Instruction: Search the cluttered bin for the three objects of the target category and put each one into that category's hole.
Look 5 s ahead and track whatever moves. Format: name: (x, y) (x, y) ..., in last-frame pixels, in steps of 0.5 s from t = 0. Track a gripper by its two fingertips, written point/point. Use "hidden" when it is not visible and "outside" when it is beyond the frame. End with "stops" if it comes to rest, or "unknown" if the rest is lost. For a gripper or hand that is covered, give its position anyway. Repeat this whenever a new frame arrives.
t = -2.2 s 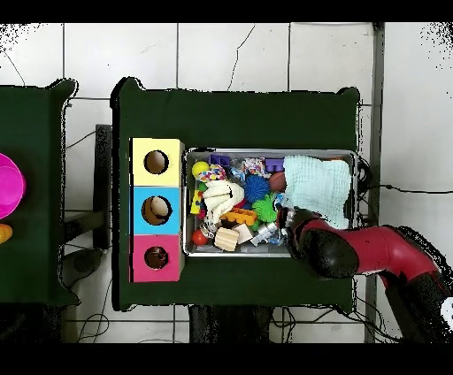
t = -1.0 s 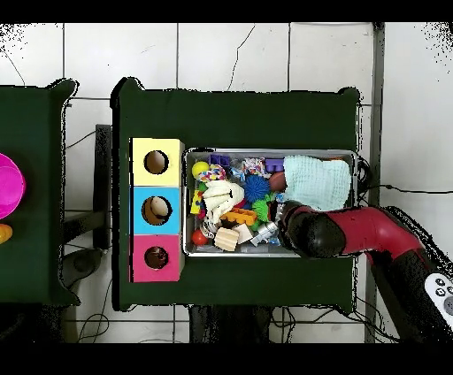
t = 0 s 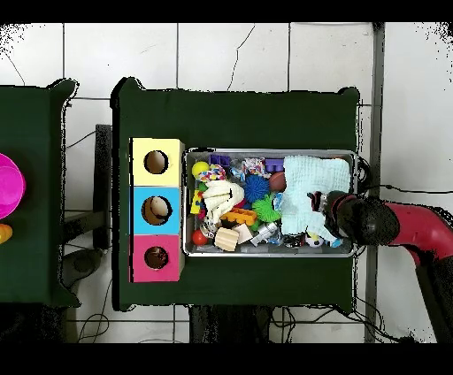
light blue cloth: (316, 194) (314, 194) (312, 192) (312, 192) (303, 192) (275, 198) (259, 202) (259, 203) stops
gripper: (315, 194)/(328, 196) (307, 185)/(320, 185) (300, 188)/(307, 188) (304, 192)/(304, 192) (298, 195)/(298, 195) (266, 195)/(266, 195) (243, 199)/(243, 199) (244, 203)/(245, 203) (243, 204)/(256, 207) (258, 208)/(271, 212) (292, 216)/(305, 223)

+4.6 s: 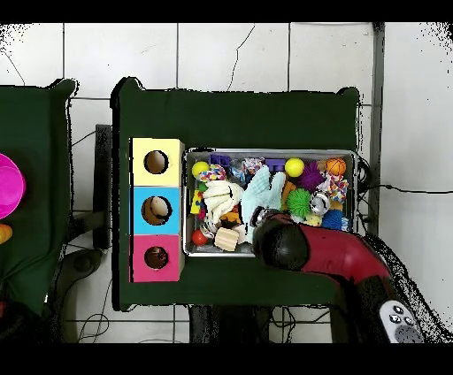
yellow plush toy: (312, 224) (312, 224) (312, 224) (312, 224) (312, 224) (314, 223) (319, 219) (323, 216) (324, 214) (320, 218) (320, 218)
gripper: (267, 210)/(281, 215) (297, 217)/(310, 225) (299, 227)/(312, 234) (290, 229)/(303, 234) (286, 226)/(299, 229) (295, 227)/(307, 231) (302, 222)/(314, 227) (306, 218)/(318, 222) (306, 219)/(319, 223) (301, 223)/(314, 229) (319, 216)/(332, 222)

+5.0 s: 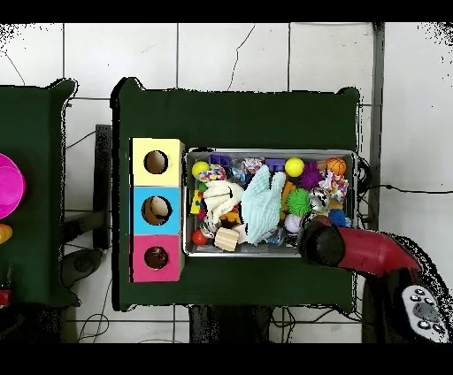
gripper: (319, 216)/(332, 222) (340, 210)/(352, 216) (332, 199)/(345, 205) (325, 192)/(338, 197) (323, 198)/(336, 203) (321, 202)/(334, 207) (313, 206)/(325, 210) (297, 206)/(310, 210) (295, 207)/(295, 207) (307, 205)/(310, 206) (323, 207)/(337, 212)

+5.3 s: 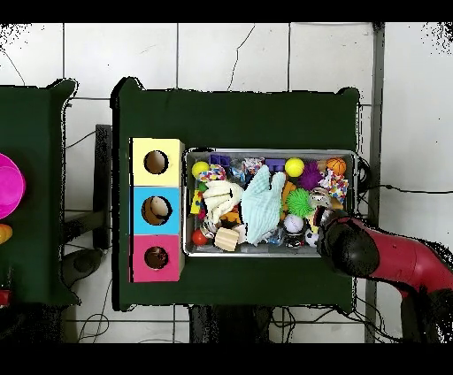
gripper: (325, 207)/(339, 212) (324, 209)/(338, 214) (311, 212)/(324, 216) (298, 211)/(311, 214) (301, 213)/(313, 217) (318, 214)/(330, 219) (314, 211)/(327, 216) (319, 207)/(332, 212) (321, 206)/(334, 210) (313, 208)/(326, 212) (309, 218)/(322, 222)

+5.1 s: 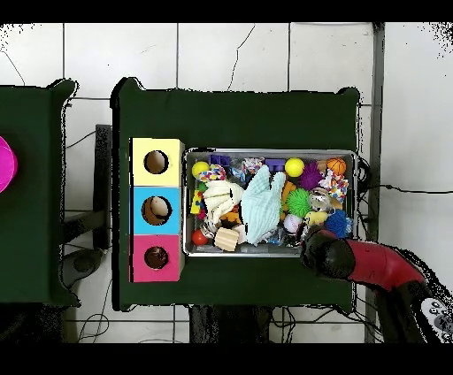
yellow plush toy: (317, 218) (318, 217) (320, 216) (321, 215) (321, 216) (321, 216) (321, 216) (327, 213) (334, 212) (337, 210) (341, 207)
gripper: (305, 227)/(317, 232) (309, 226)/(321, 231) (311, 220)/(324, 224) (315, 224)/(327, 229) (311, 223)/(322, 231) (307, 217)/(316, 227) (310, 220)/(319, 230) (323, 223)/(331, 233) (332, 223)/(340, 234) (335, 224)/(344, 235) (338, 216)/(347, 227)

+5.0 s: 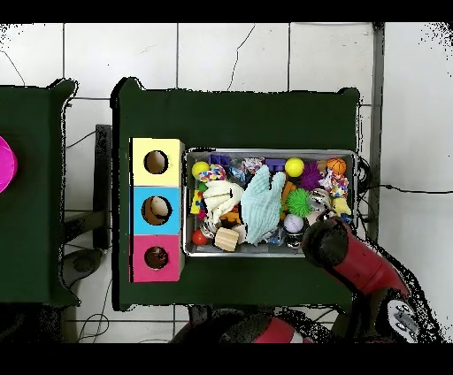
gripper: (338, 216)/(347, 227) (338, 201)/(348, 211) (335, 195)/(346, 203) (331, 193)/(342, 202) (330, 201)/(341, 209) (329, 201)/(341, 209) (333, 201)/(346, 209) (340, 203)/(351, 213) (340, 202)/(351, 212) (339, 196)/(349, 207) (338, 195)/(347, 206)

